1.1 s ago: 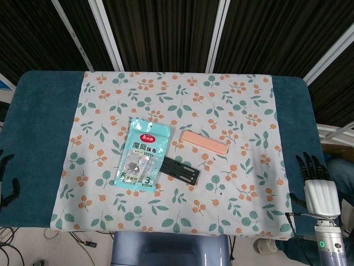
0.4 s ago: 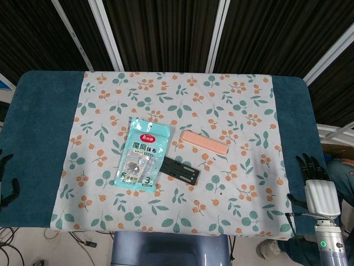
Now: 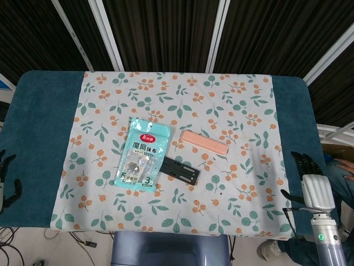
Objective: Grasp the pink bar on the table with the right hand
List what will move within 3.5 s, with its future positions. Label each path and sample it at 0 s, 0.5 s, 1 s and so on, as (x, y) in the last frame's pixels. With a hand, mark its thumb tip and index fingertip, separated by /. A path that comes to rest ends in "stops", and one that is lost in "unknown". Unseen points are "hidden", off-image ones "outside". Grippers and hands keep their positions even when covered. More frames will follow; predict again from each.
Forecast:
right robot hand: (281, 190)/(291, 152) (259, 170)/(262, 133) (222, 157)/(222, 126) (208, 154)/(207, 127) (206, 154)/(205, 132) (205, 153)/(204, 136) (203, 150)/(203, 134) (201, 146)/(202, 131)

